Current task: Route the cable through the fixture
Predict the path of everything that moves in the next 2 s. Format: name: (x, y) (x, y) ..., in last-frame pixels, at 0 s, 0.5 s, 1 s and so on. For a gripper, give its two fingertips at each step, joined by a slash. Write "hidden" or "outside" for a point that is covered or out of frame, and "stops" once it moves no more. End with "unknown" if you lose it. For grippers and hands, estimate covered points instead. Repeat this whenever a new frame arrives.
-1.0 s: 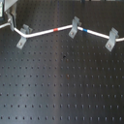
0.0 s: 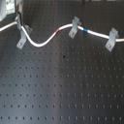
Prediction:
robot gripper: (20, 29)/(22, 27) (21, 25)/(23, 23) (23, 23)/(25, 21) (19, 24)/(20, 23) (17, 25)/(18, 23)

